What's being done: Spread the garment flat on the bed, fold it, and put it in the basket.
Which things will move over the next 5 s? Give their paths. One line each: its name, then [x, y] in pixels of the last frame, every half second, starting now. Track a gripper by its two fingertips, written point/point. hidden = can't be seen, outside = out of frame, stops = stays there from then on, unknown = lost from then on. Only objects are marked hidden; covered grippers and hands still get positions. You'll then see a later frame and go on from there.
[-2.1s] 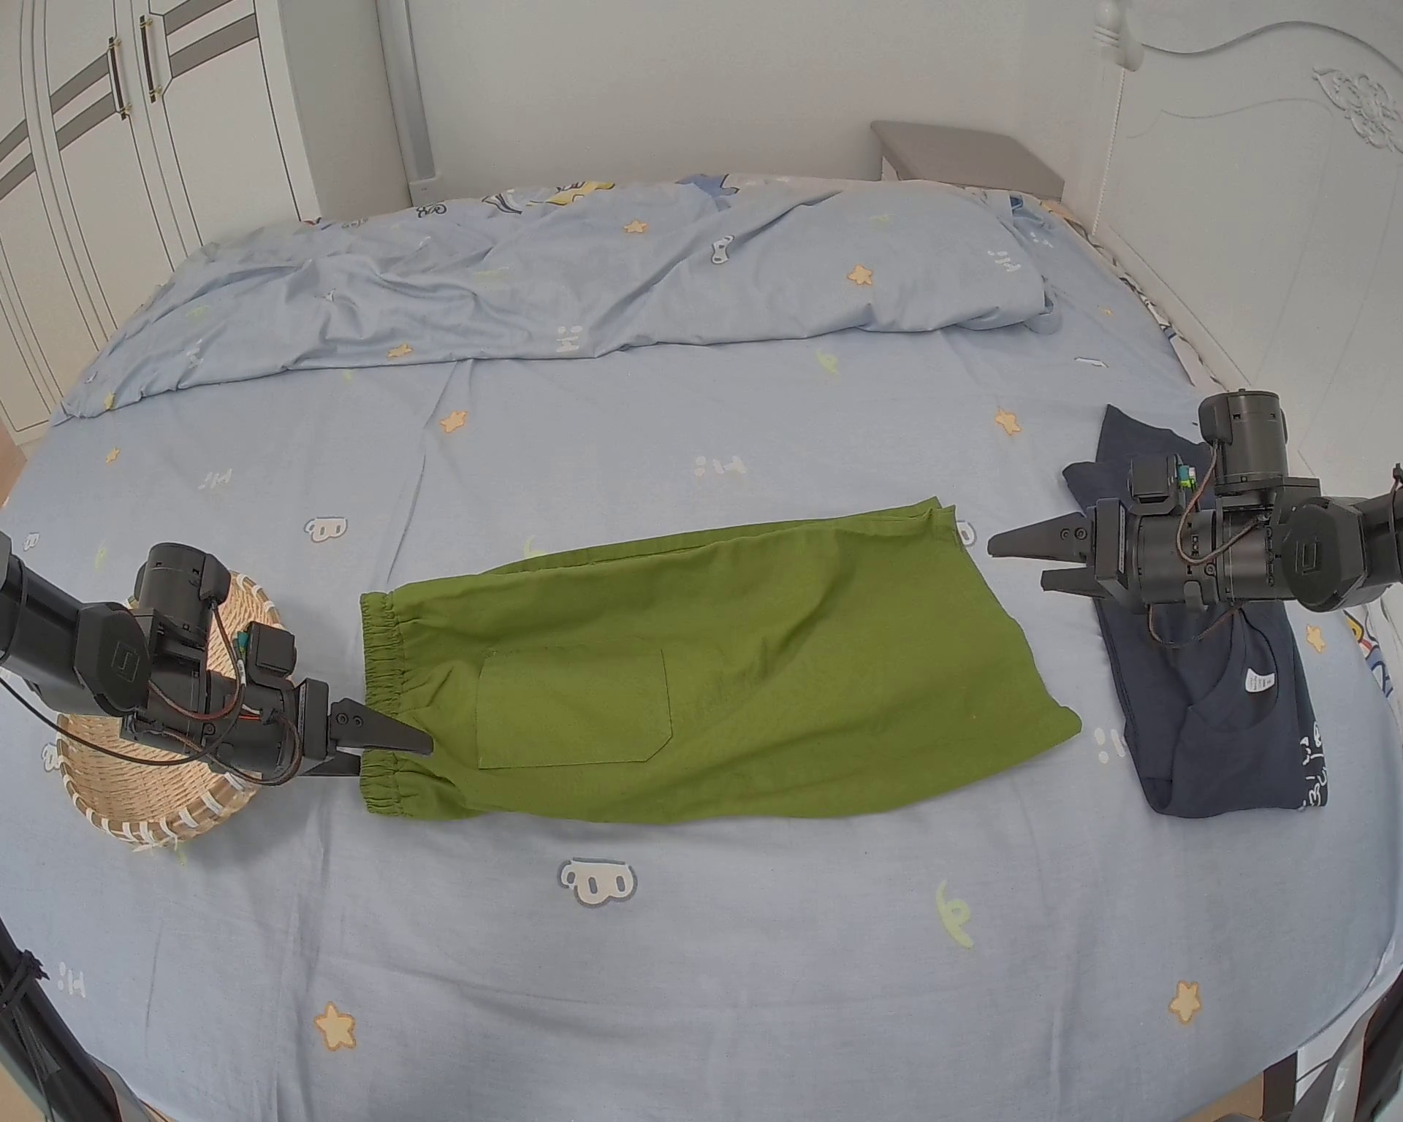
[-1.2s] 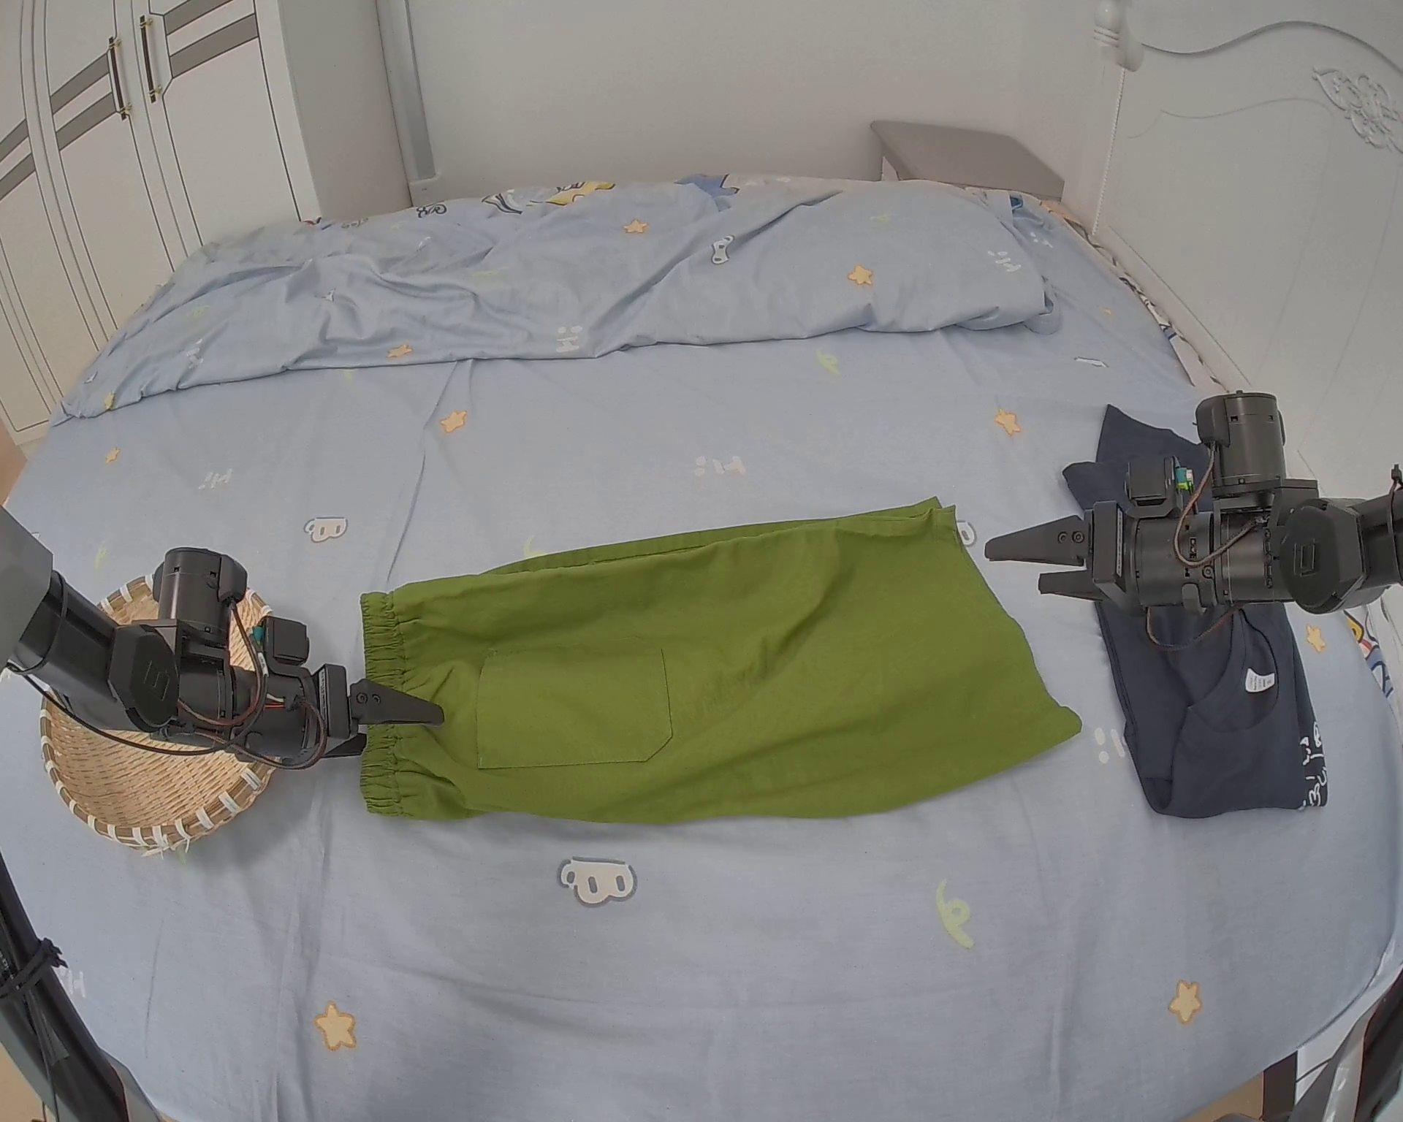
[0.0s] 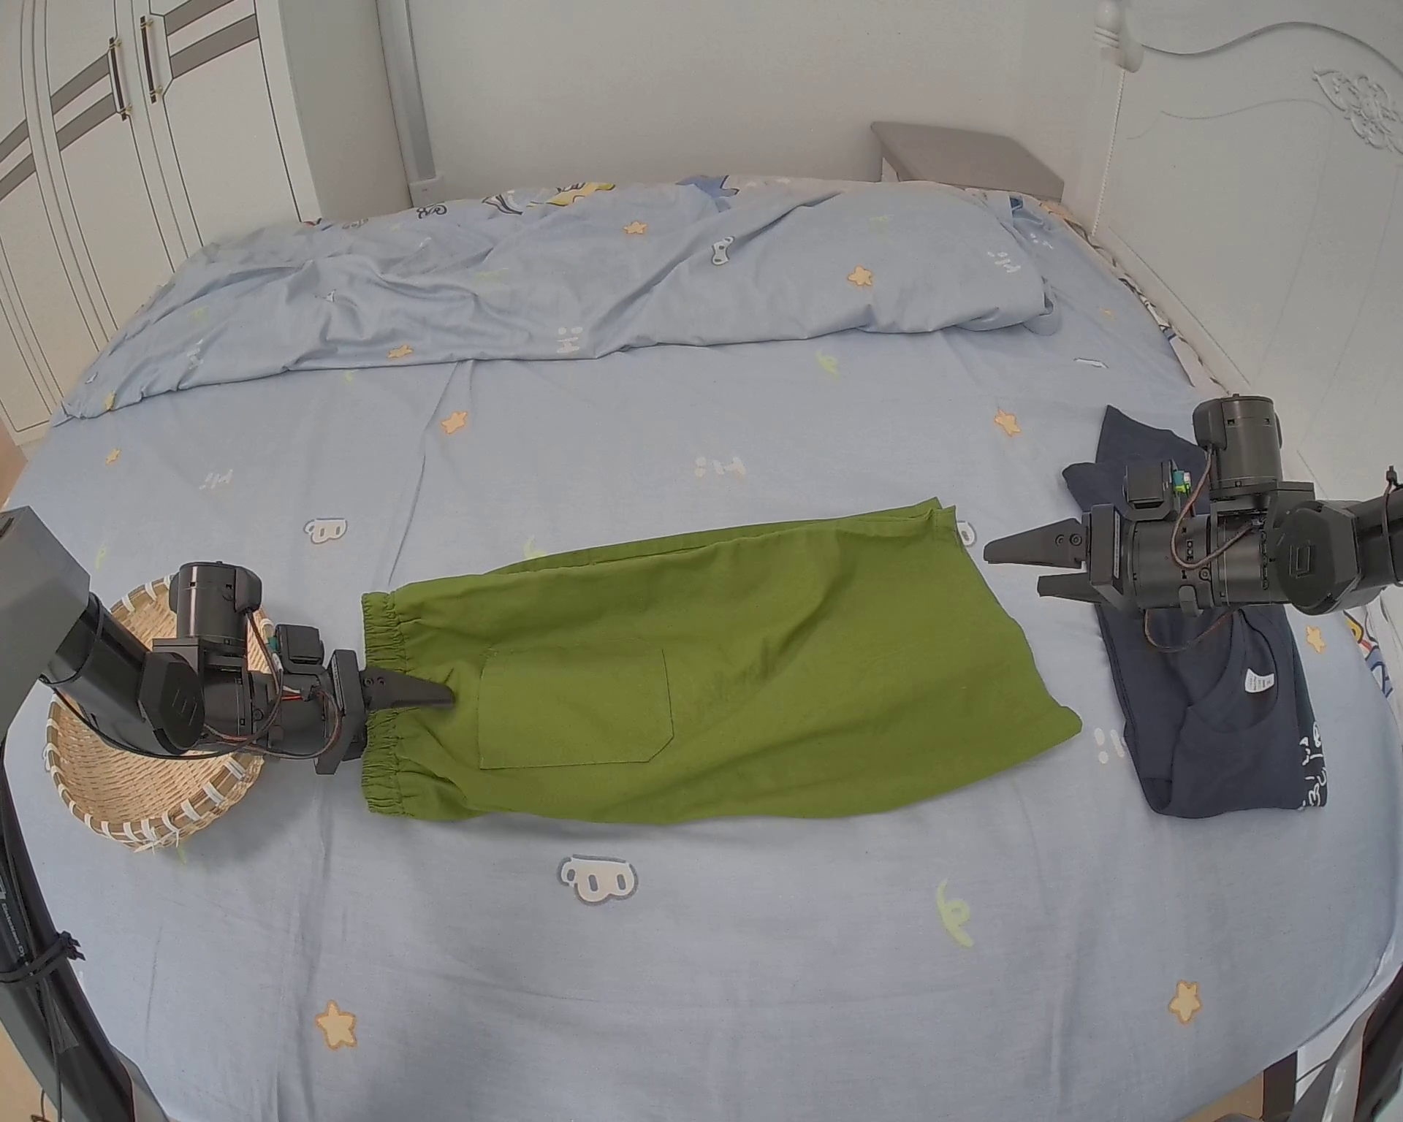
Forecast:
green shorts: [719, 675] [708, 668] [695, 668] [695, 670] [695, 671] [699, 678] [703, 753] [699, 862] [691, 946] [680, 954] [641, 955]
robot's left gripper: [416, 732]/[445, 693] [407, 695]/[412, 684] [391, 682]/[396, 671] [393, 683]/[398, 672] [392, 683]/[397, 673] [392, 685]/[397, 674] [379, 732]/[385, 720] [322, 878]/[328, 872] [320, 947]/[326, 944] [321, 953]/[327, 949] [286, 941]/[293, 938]
robot's right gripper: [982, 555]/[1033, 586] [996, 623]/[1048, 645] [971, 674]/[1019, 691] [945, 699]/[980, 721] [963, 708]/[972, 717] [980, 697]/[983, 700] [1025, 766]/[1027, 768] [1042, 926]/[1044, 926] [1027, 1022]/[1029, 1019] [1007, 1048]/[1027, 1030] [1030, 956]/[1069, 933]

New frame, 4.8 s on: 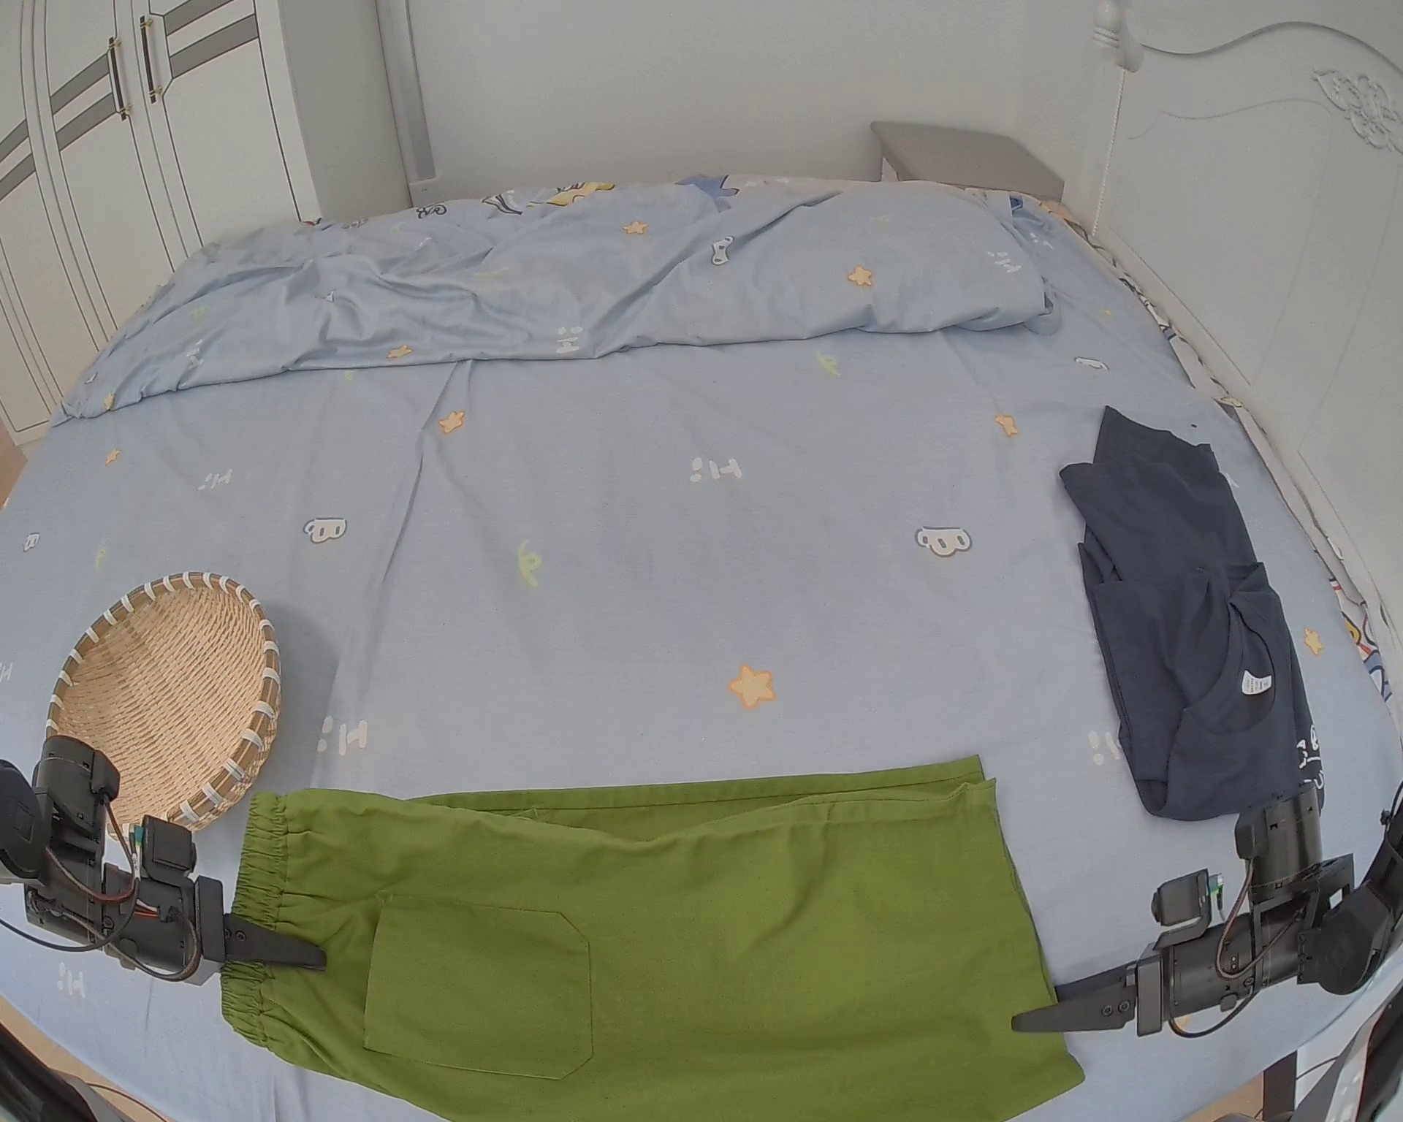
green shorts: [664, 955] [607, 955] [570, 949] [581, 941] [620, 938] [677, 939] [731, 945] [755, 957] stops
robot's left gripper: [307, 952]/[314, 948] [250, 931]/[259, 928] [207, 893]/[218, 891] [233, 857]/[247, 858] [319, 839]/[337, 841] [543, 893]/[571, 898] [685, 955]/[715, 966] [768, 959]/[797, 970] [783, 939]/[953, 1003] [756, 840]/[910, 878] [523, 881]/[619, 869]
robot's right gripper: [1008, 1025]/[1040, 998] [1061, 845]/[1102, 835] [1080, 755]/[1116, 743] [1083, 760]/[1119, 748] [1083, 764]/[1119, 751] [1081, 766]/[1118, 755] [1071, 777]/[1113, 767] [1066, 787]/[1109, 775] [1063, 789]/[1107, 779] [1053, 802]/[1098, 788] [1009, 867]/[1050, 820]

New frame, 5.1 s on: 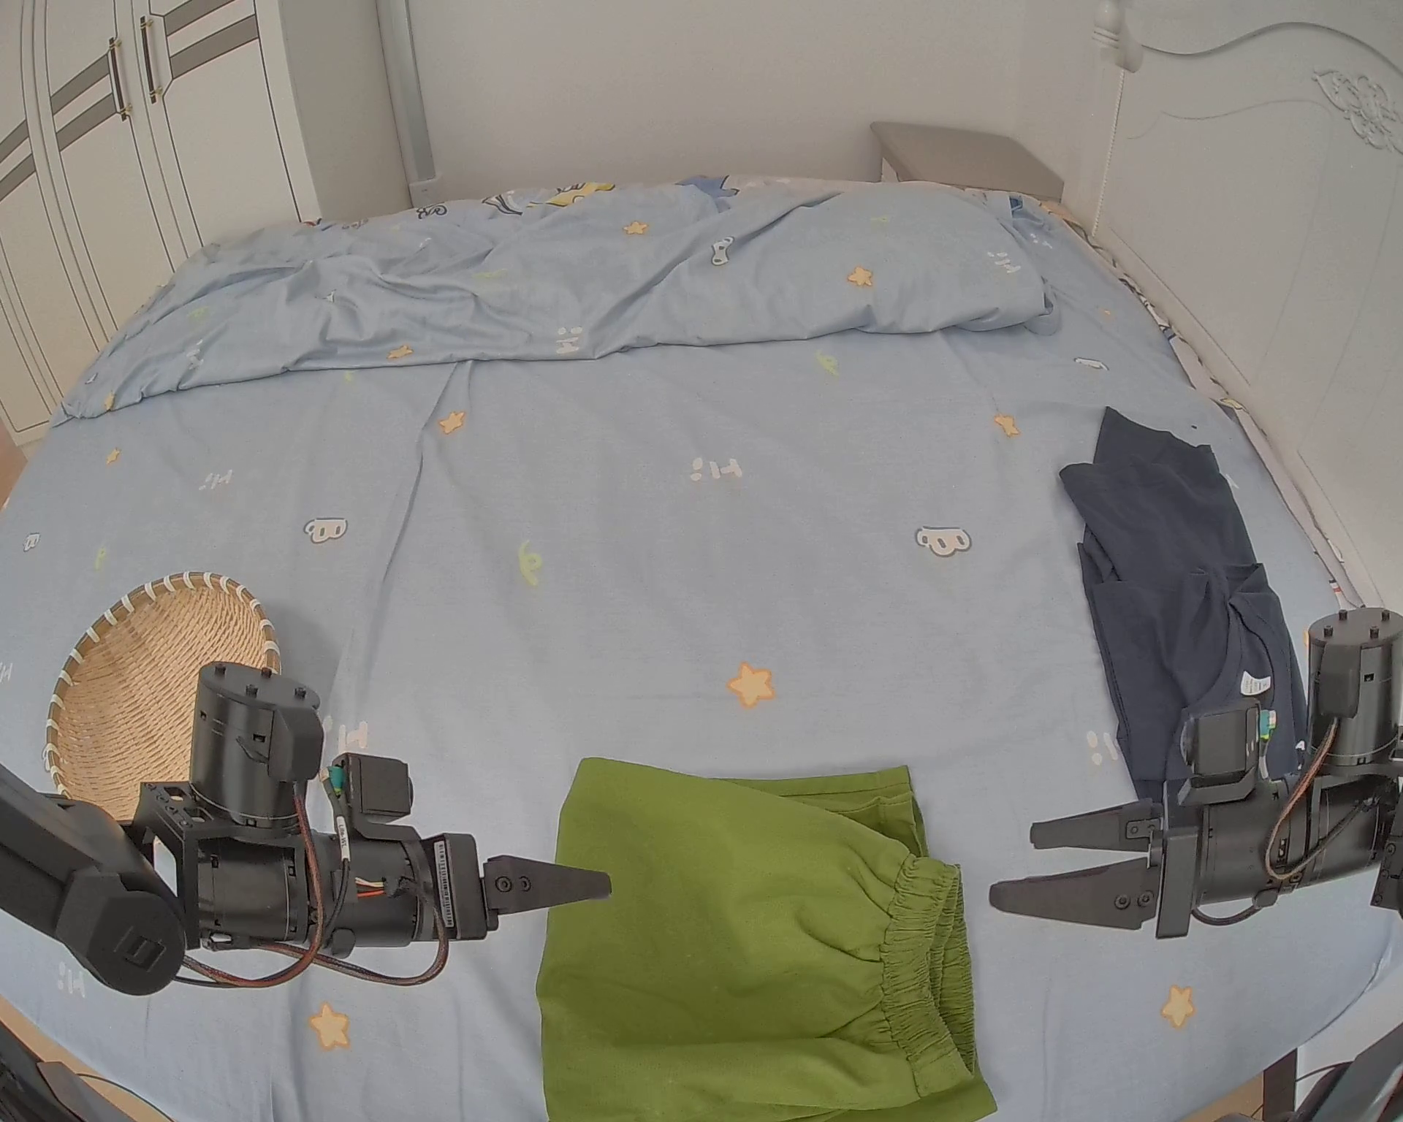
green shorts: [754, 955] [754, 955] [756, 955] [767, 949] [782, 940] [777, 940] [695, 874] [595, 791] [517, 756] [514, 781] [529, 794]
robot's left gripper: [508, 888]/[599, 875] [523, 903]/[609, 891] [582, 917]/[660, 910] [624, 963]/[701, 966] [657, 982]/[729, 990] [680, 991]/[686, 991] [640, 976]/[647, 975] [537, 820]/[545, 820] [476, 704]/[483, 702] [482, 726]/[491, 725] [503, 746]/[511, 747]
robot's right gripper: [989, 892]/[1028, 832] [834, 958]/[882, 876] [761, 980]/[819, 915] [811, 935]/[869, 894] [833, 906]/[889, 872] [841, 888]/[895, 851] [900, 771]/[944, 749] [980, 658]/[1018, 665] [1000, 631]/[1035, 644] stops

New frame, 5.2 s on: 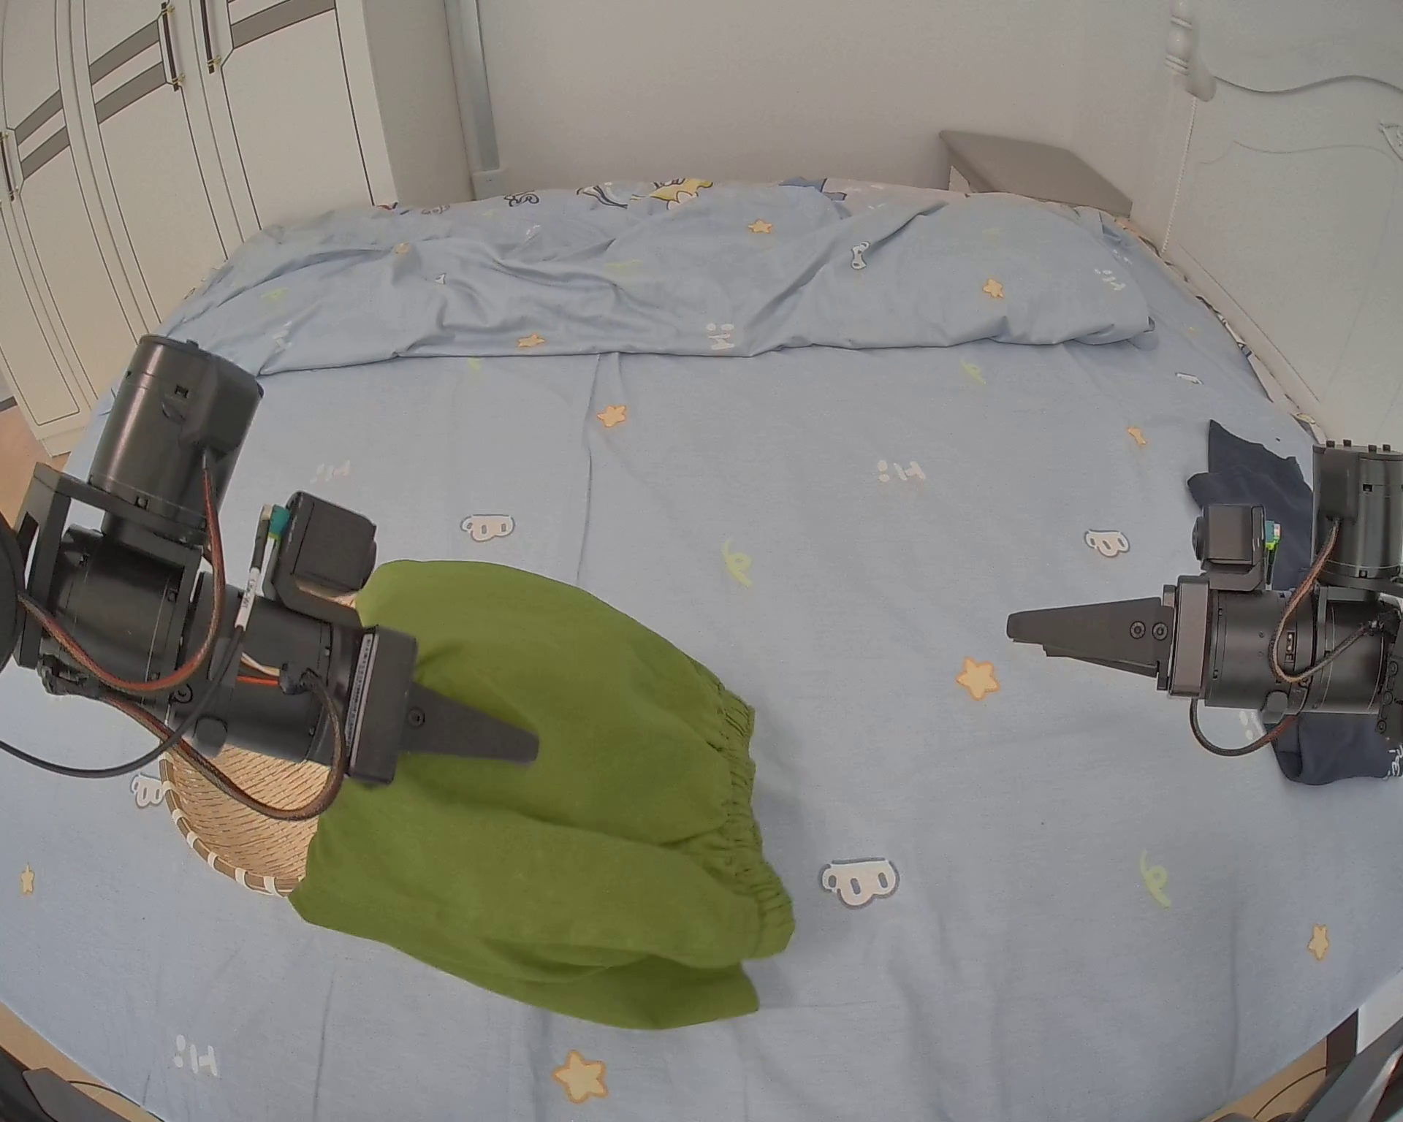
green shorts: [539, 795] [516, 632] [406, 561] [349, 599] [345, 654] [341, 699] stops
robot's left gripper: [519, 729]/[527, 730] [492, 480]/[500, 479] [329, 422]/[336, 418] [271, 511]/[277, 508] [255, 629]/[260, 625] [253, 701]/[258, 696] [268, 729]/[274, 724] [249, 760]/[306, 708] [163, 735]/[238, 675] [94, 679]/[171, 611] [4, 851]/[51, 832]
robot's right gripper: [1005, 626]/[1039, 640] [1006, 625]/[1040, 639] [1006, 625]/[1040, 639] [1004, 629]/[1038, 642] [1005, 633]/[1038, 643] [1002, 647]/[1033, 653] [999, 653]/[1031, 657] [999, 653]/[1031, 657] [1000, 648]/[1032, 653] [1058, 725]/[1081, 692] [1209, 956]/[1210, 853]

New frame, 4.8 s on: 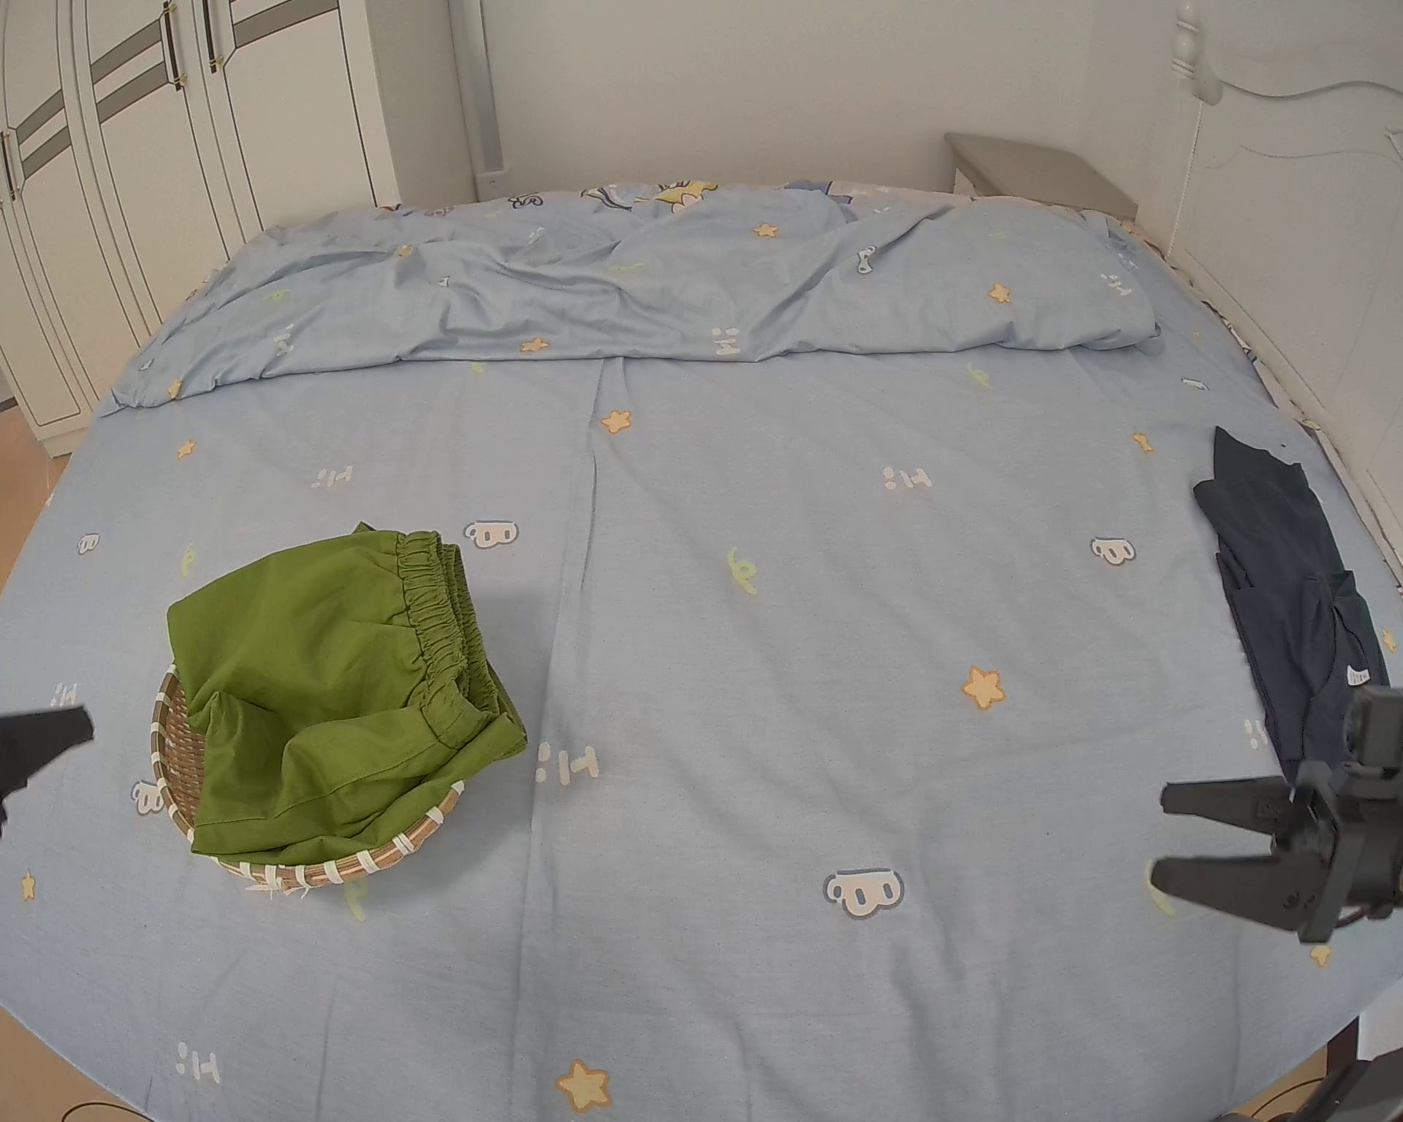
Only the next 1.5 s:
robot's left gripper: [18, 753]/[79, 704] [30, 912]/[96, 941] [66, 941]/[164, 996] [65, 941]/[165, 998]
robot's right gripper: [1147, 869]/[1156, 794] [1256, 1065]/[1269, 938] [1298, 978]/[1354, 906] [1331, 929]/outside

